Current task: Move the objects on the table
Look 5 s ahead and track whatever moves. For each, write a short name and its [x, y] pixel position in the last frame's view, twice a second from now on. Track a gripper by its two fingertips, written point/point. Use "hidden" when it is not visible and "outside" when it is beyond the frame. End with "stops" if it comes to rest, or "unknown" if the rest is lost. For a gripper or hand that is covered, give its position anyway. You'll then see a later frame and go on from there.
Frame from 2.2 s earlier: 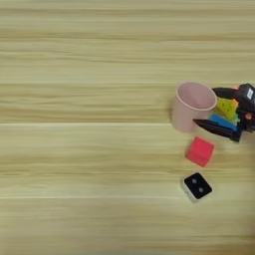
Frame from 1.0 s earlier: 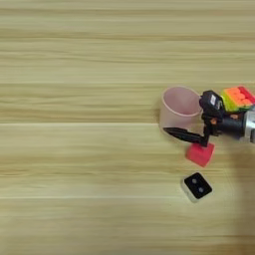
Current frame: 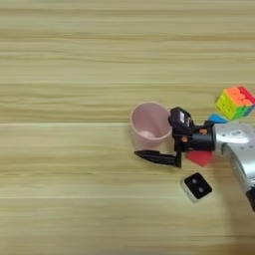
pink plastic cup: [151, 127] [137, 140] [128, 147] [117, 152] [106, 157] [101, 158] stops
black robot gripper: [134, 152]/[143, 118] [122, 168]/[130, 132] [113, 178]/[119, 140] [103, 184]/[109, 146] [93, 190]/[99, 151] [88, 192]/[93, 153] [88, 191]/[93, 152] [97, 188]/[102, 148] [107, 182]/[111, 141] [124, 157]/[131, 120] [143, 127]/[154, 95]

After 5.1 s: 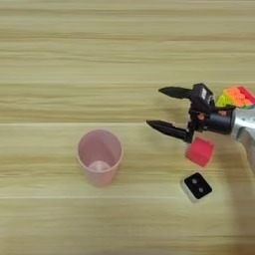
Rubik's cube: [236, 103] [236, 103] [236, 103] [236, 103] [236, 103] [236, 103] [236, 103] [235, 103] [230, 96] [214, 92] [194, 88]
black robot gripper: [146, 122]/[158, 90] [173, 79]/[195, 59] [204, 60]/[232, 47] [214, 68]/[244, 57] [216, 80]/[246, 71] [216, 91]/[246, 82] [218, 98]/[245, 89] [220, 99]/[244, 91] [217, 94]/[239, 85] [200, 92]/[221, 79] [180, 91]/[199, 73]

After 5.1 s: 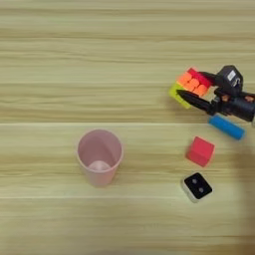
Rubik's cube: [190, 88] [174, 104] [161, 116] [155, 125] [151, 131] [150, 132] stops
black robot gripper: [176, 91]/[195, 72] [161, 108]/[178, 87] [149, 122]/[163, 99] [143, 130]/[157, 107] [140, 136]/[153, 113] [138, 139]/[151, 115] [136, 141]/[149, 113] [139, 133]/[153, 103] [155, 120]/[169, 89] [173, 128]/[182, 93] [180, 140]/[186, 103]

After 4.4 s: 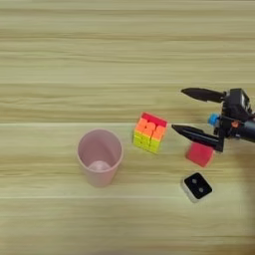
red cube: [200, 151] [200, 151] [200, 151] [200, 151] [200, 151] [200, 149] [199, 146] [192, 131] [184, 116] [181, 115] [178, 115]
black robot gripper: [171, 126]/[181, 91] [179, 136]/[185, 99] [185, 155]/[189, 118] [185, 156]/[190, 124] [186, 158]/[191, 130] [187, 157]/[190, 137] [186, 154]/[189, 136] [179, 137]/[186, 121] [171, 121]/[182, 106] [167, 124]/[179, 105] [163, 126]/[176, 104]

